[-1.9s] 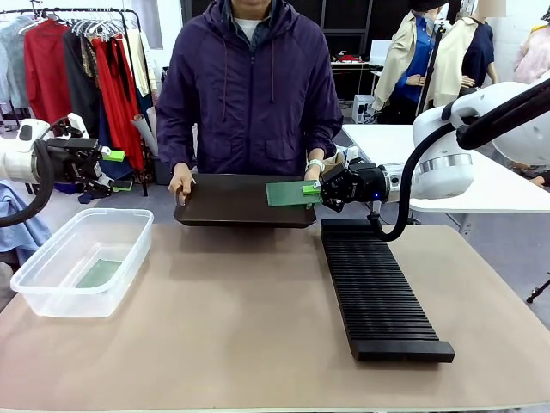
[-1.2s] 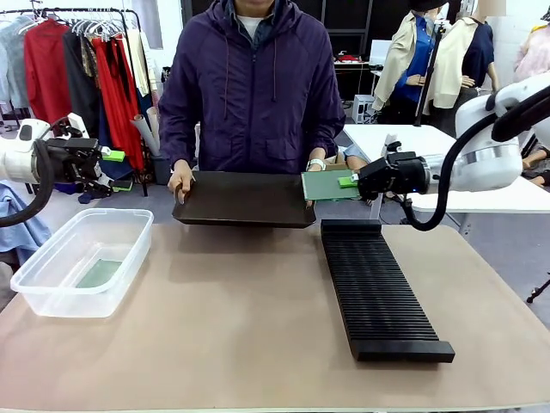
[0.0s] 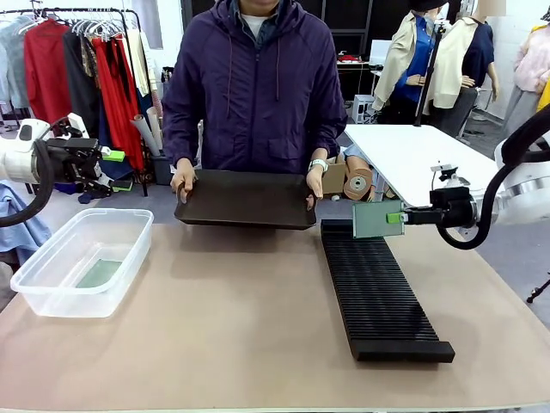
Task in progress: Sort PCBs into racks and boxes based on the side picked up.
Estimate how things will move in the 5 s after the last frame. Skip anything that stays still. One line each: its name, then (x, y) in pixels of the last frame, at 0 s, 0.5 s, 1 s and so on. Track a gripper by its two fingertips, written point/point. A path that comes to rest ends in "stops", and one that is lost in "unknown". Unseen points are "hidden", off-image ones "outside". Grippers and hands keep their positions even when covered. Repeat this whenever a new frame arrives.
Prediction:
green circuit board: (378, 219) (377, 231) (373, 234) (372, 240) (372, 244) (372, 248) stops
robot's right gripper: (388, 217)/(389, 218) (387, 231)/(387, 231) (384, 234)/(384, 234) (382, 241)/(382, 241) (382, 246)/(382, 247) (382, 247)/(382, 248) stops

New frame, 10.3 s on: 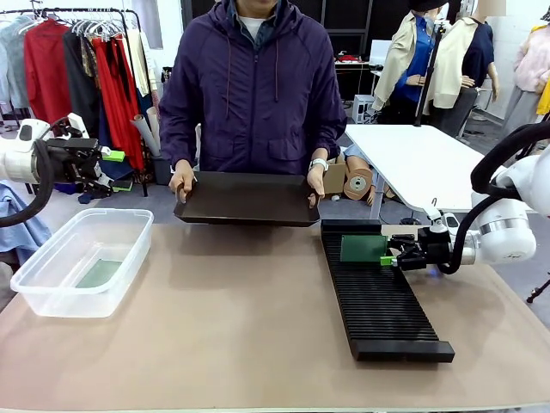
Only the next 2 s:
robot's right gripper: (377, 246)/(382, 260) (377, 244)/(381, 258) (371, 216)/(376, 228) (379, 199)/(386, 199) (389, 205)/(399, 186)

